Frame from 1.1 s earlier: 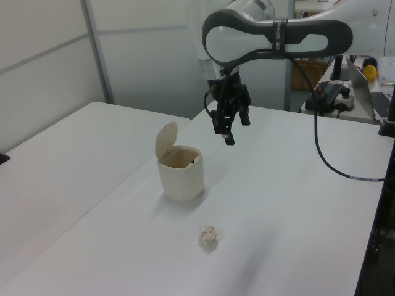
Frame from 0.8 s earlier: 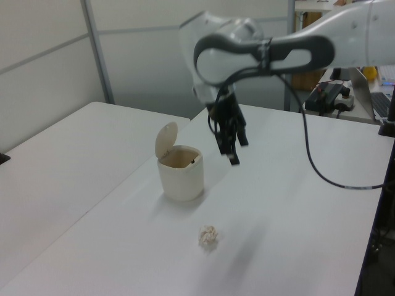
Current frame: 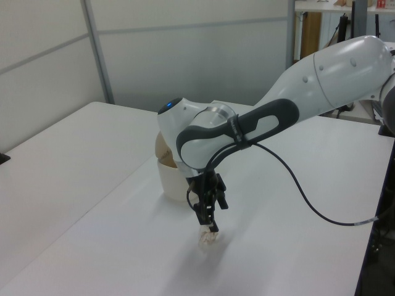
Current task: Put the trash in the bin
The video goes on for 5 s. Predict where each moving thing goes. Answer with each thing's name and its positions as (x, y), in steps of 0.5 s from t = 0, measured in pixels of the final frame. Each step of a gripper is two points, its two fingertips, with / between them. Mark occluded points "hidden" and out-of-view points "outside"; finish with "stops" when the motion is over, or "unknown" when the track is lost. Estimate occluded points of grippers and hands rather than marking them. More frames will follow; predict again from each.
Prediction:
crumpled paper ball: (209, 236) (209, 236) (207, 236) (199, 205) (189, 162) (180, 143) (182, 146) hidden hidden hidden hidden
gripper: (225, 209)/(216, 230) (218, 219)/(209, 241) (214, 228)/(208, 241) (202, 204)/(199, 209) (199, 158)/(194, 162) (187, 136)/(181, 140) (190, 129)/(180, 135) (195, 123)/(173, 135) (213, 140)/(192, 158) (227, 136)/(211, 156) (237, 118)/(221, 133)

